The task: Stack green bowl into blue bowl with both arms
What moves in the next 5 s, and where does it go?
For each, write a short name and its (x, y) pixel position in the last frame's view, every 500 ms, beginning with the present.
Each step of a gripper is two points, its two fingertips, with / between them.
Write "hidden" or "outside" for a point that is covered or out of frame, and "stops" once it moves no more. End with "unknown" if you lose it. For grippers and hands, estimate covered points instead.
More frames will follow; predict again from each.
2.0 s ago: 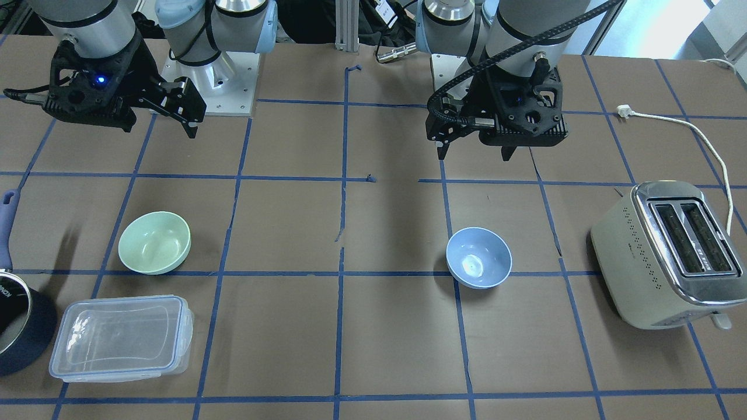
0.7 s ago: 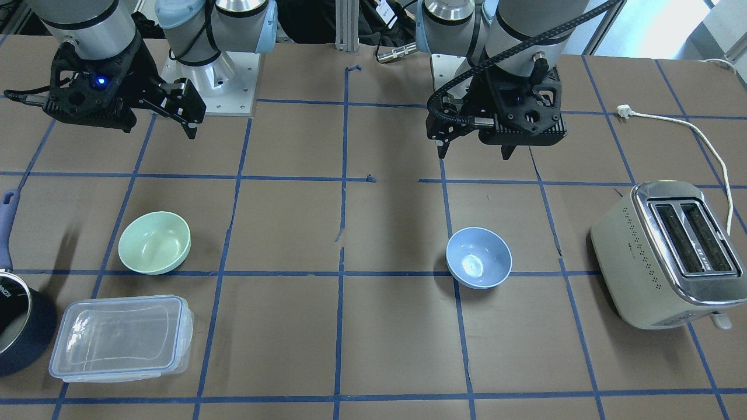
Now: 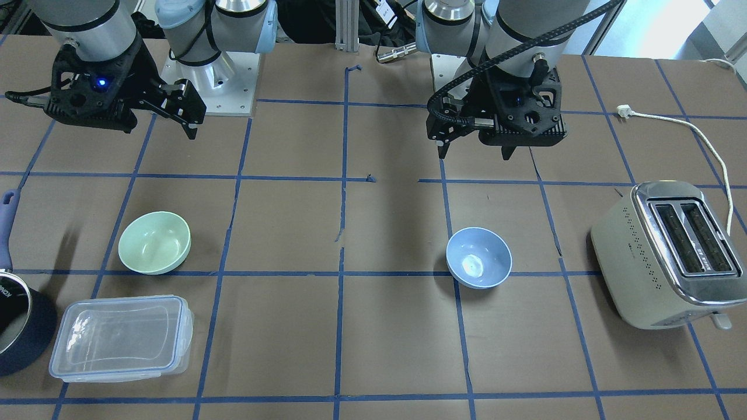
blue bowl: (479, 258) (479, 258) (479, 258) (479, 258) (475, 258) (467, 259) (449, 262) (401, 267) (352, 273) (343, 276) (343, 276)
robot's left gripper: (505, 152)/(447, 153) (514, 158)/(457, 160) (494, 220)/(446, 223) (479, 265)/(435, 266) (463, 260)/(443, 260) (451, 255)/(449, 255) (419, 257)/(418, 257) (346, 263)/(344, 264) (319, 268)/(317, 268) (321, 266)/(308, 267) (351, 239)/(301, 243)
robot's right gripper: (193, 136)/(134, 130) (193, 136)/(135, 130) (194, 137)/(136, 131) (200, 159)/(144, 153) (209, 208)/(159, 203) (196, 225)/(148, 223) (195, 241)/(151, 239) (199, 244)/(155, 241) (202, 246)/(162, 244) (191, 248)/(177, 248) (174, 250)/(171, 250)

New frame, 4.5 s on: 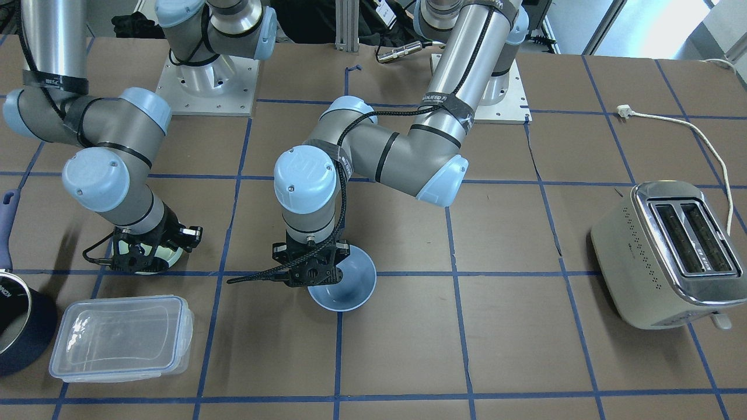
green bowl: (148, 243) (141, 242) (133, 242) (176, 249) (242, 259) (296, 268) (315, 269) (326, 268) (334, 269) (339, 272) (343, 274)
robot's left gripper: (320, 266)/(309, 267) (348, 241)/(300, 245) (419, 176)/(363, 179) (470, 141)/(416, 143) (526, 152)/(468, 153) (529, 147)/(471, 147) stops
robot's right gripper: (192, 248)/(176, 248) (174, 251)/(172, 251) (170, 240)/(167, 240) (205, 245)/(203, 245) (283, 259)/(280, 259) (341, 273)/(338, 273) (357, 277)/(355, 277) (364, 275)/(361, 274) (368, 274)/(363, 273) (382, 280)/(351, 275) (356, 298)/(305, 291)

